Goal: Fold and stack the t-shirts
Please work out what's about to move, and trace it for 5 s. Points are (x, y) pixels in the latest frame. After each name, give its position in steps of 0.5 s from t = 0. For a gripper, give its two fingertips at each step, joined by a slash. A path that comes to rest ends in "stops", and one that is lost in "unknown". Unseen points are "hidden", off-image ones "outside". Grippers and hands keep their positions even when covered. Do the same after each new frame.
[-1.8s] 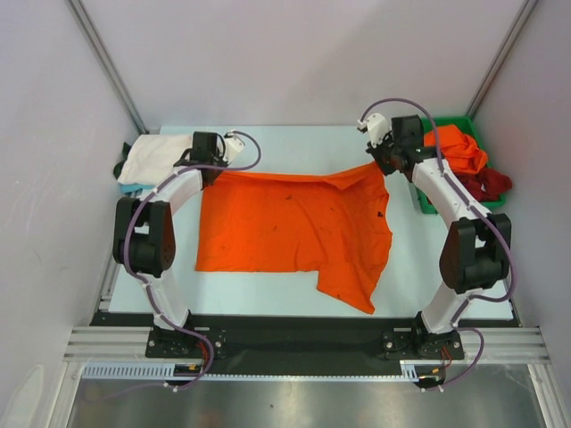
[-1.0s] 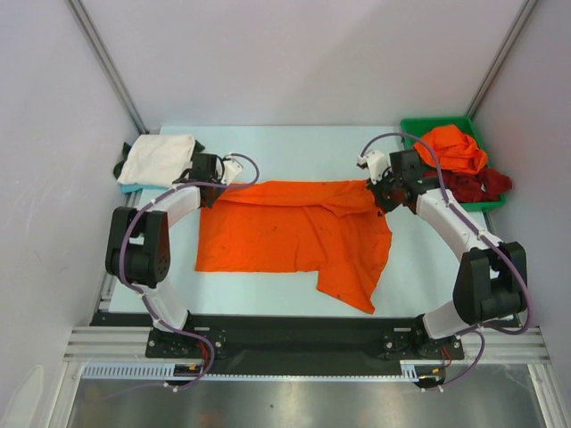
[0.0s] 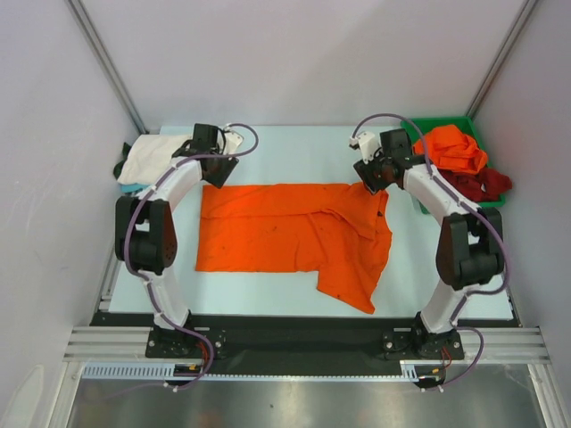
robot's left gripper: (206, 172)/(220, 182) (214, 184)/(224, 191) (212, 181)/(223, 187) (213, 170)/(223, 177) (208, 159)/(221, 166) (212, 189)/(221, 193) (215, 208)/(223, 212) (214, 208)/(223, 212) (215, 208)/(223, 212) (215, 208)/(223, 212) (213, 199)/(222, 203)
robot's right gripper: (367, 187)/(376, 180) (379, 183)/(385, 179) (380, 187)/(380, 187) (386, 182)/(386, 182) (388, 176)/(398, 169) (353, 185)/(357, 179) (343, 213)/(346, 208) (342, 214)/(345, 209) (343, 210)/(343, 210) (338, 208)/(338, 208) (337, 212)/(341, 206)

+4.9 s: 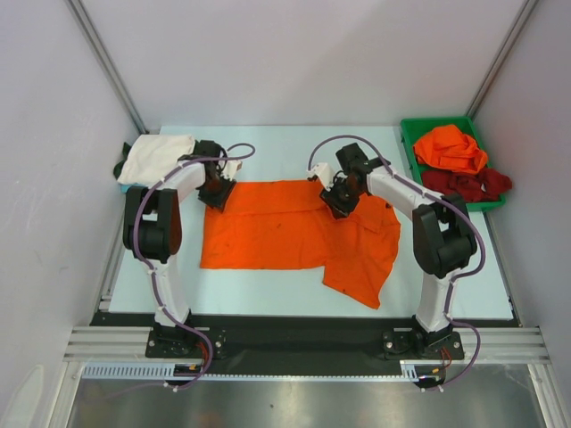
orange t-shirt: (308, 229) (308, 229) (308, 229) (308, 229) (308, 229) (308, 229) (308, 226) (307, 216) (306, 208) stops
robot's left gripper: (214, 207)/(222, 211) (203, 179)/(217, 185) (201, 184)/(211, 187) (206, 185)/(215, 187) (212, 186)/(212, 186) (212, 185)/(212, 185) (211, 182)/(211, 182) (210, 172)/(210, 172) (204, 150)/(213, 153) (206, 140)/(226, 148) (198, 188)/(218, 196)
robot's right gripper: (336, 217)/(339, 212) (359, 175)/(365, 170) (375, 172)/(382, 168) (377, 173)/(384, 169) (373, 183)/(380, 178) (375, 184)/(383, 179) (378, 183)/(378, 183) (379, 173)/(379, 173) (378, 167)/(387, 162) (377, 177)/(385, 169) (366, 271)/(367, 258)

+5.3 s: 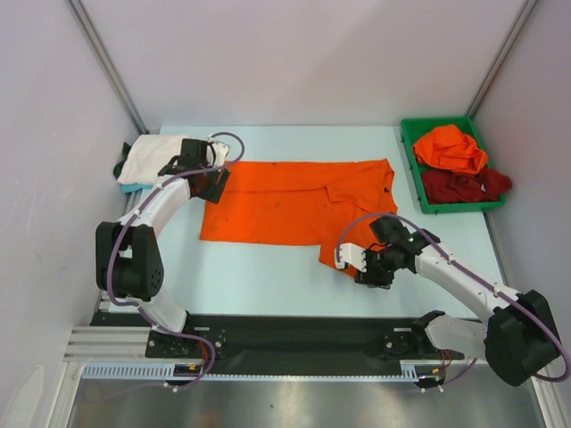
orange t-shirt: (306, 208) (306, 208) (306, 208) (306, 208) (306, 208) (306, 207) (305, 205) (307, 199) (307, 193) (306, 191) (306, 188)
robot's left gripper: (196, 189)/(216, 197) (194, 191)/(214, 199) (193, 209)/(212, 212) (197, 233)/(212, 232) (199, 236)/(209, 235) (205, 236)/(205, 236) (204, 226)/(204, 226) (203, 210)/(203, 210) (203, 200)/(203, 200) (205, 191)/(205, 191) (204, 190)/(204, 190)
robot's right gripper: (368, 286)/(368, 273) (367, 291)/(365, 278) (366, 281)/(366, 281) (367, 281)/(367, 281) (366, 280)/(366, 280) (366, 278)/(366, 278) (365, 242)/(365, 242) (377, 219)/(377, 219) (377, 197)/(377, 197) (375, 174)/(375, 174) (374, 163)/(374, 163)

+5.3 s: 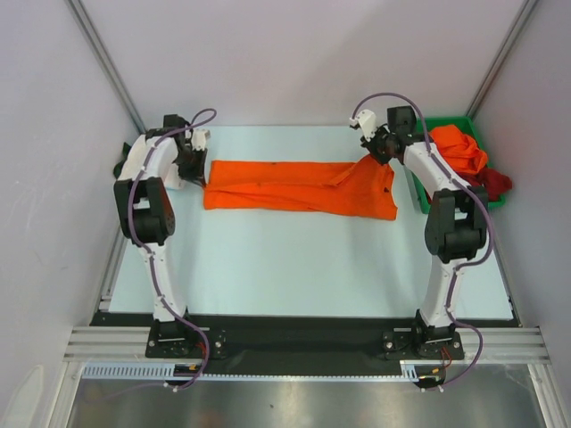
orange t-shirt: (305, 187) (305, 187) (305, 187) (305, 187) (305, 187) (305, 187) (305, 187) (306, 191) (305, 196) (304, 199) (302, 203)
robot's left gripper: (205, 186)/(205, 186) (203, 181)/(215, 183) (209, 202)/(218, 204) (210, 205)/(219, 207) (200, 199)/(211, 206) (204, 205)/(211, 214) (209, 206)/(214, 213) (210, 213)/(210, 213) (208, 242)/(208, 242) (213, 247)/(213, 247) (215, 261)/(215, 261)
robot's right gripper: (372, 156)/(373, 156) (367, 163)/(376, 154) (349, 192)/(354, 186) (338, 177)/(343, 171) (350, 150)/(357, 144) (351, 162)/(358, 155) (353, 163)/(360, 156) (371, 163)/(380, 157) (375, 173)/(388, 168) (369, 176)/(381, 171) (371, 167)/(371, 167)

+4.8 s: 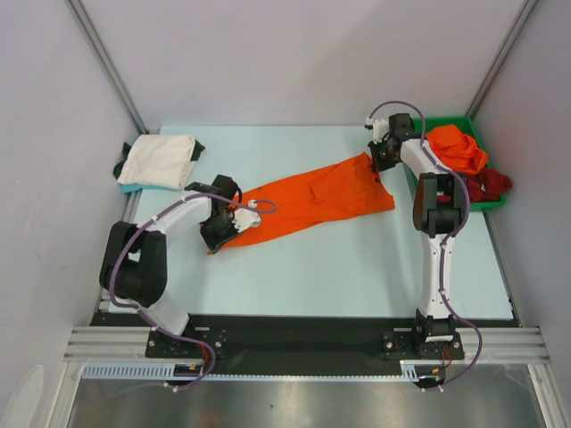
orange t-shirt: (304, 201) (298, 206) (293, 211) (298, 217) (312, 216) (319, 217) stops
robot's left gripper: (215, 252)/(215, 252) (219, 270)/(219, 270) (239, 284)/(239, 284) (279, 301)/(279, 301) (323, 303)/(323, 303) (347, 270)/(349, 294) (278, 221)/(295, 233) (255, 281)/(271, 275) (263, 286)/(275, 281) (272, 291)/(280, 287) (280, 293)/(282, 291)
robot's right gripper: (373, 171)/(373, 171) (362, 159)/(362, 159) (342, 146)/(342, 146) (326, 140)/(326, 140) (322, 131)/(322, 131) (325, 116)/(341, 110) (351, 143)/(371, 142) (339, 280)/(353, 283) (330, 294)/(344, 298) (338, 298)/(348, 301) (339, 297)/(342, 297)

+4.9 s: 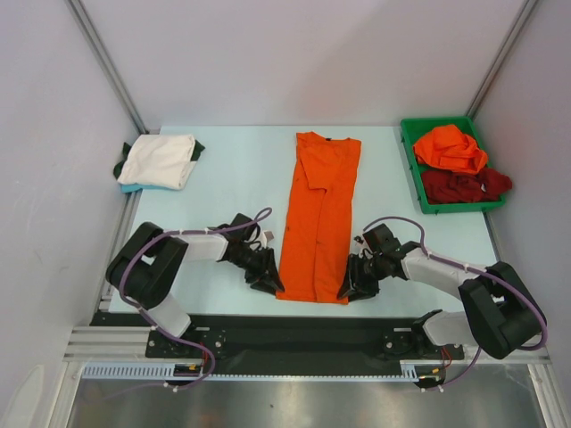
orange t-shirt: (319, 217) (319, 211) (321, 199) (322, 191) stops
robot's left gripper: (278, 293)/(284, 290) (278, 277)/(278, 277) (285, 224)/(285, 224) (291, 200)/(291, 200) (281, 192)/(290, 190) (271, 214)/(284, 209) (281, 231)/(291, 226) (288, 232)/(292, 230) (289, 231)/(289, 231) (288, 216)/(288, 216) (287, 210)/(287, 210)
robot's right gripper: (338, 297)/(346, 299) (342, 291)/(342, 291) (348, 251)/(348, 251) (352, 218)/(352, 218) (348, 199)/(356, 203) (351, 237)/(364, 245) (342, 237)/(352, 244) (344, 237)/(347, 240) (347, 234)/(347, 234) (351, 225)/(351, 225) (353, 222)/(353, 222)

